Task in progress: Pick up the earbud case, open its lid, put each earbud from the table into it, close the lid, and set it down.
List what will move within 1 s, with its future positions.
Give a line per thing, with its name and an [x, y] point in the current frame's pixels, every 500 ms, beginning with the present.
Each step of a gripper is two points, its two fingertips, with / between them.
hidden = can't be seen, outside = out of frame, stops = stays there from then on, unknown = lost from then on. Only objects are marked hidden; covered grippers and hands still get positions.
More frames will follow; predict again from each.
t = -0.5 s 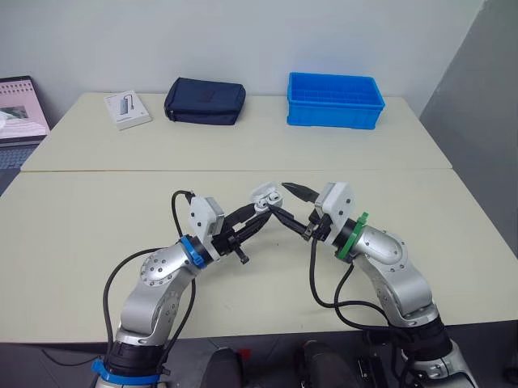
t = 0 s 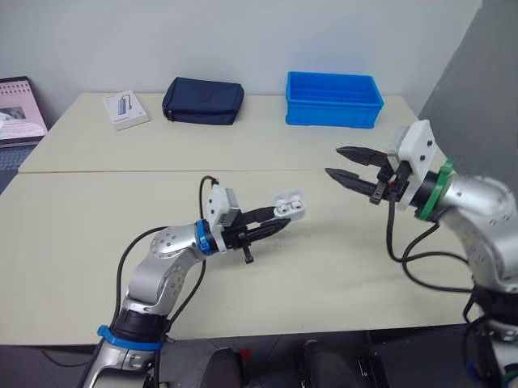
white earbud case: [289, 206] [302, 227] [303, 238]
left gripper: [291, 218]/[284, 209] [302, 237]/[296, 226] [303, 246]/[298, 235]
right gripper: [325, 169]/[336, 150] [314, 206]/[317, 198] [310, 224]/[311, 220]

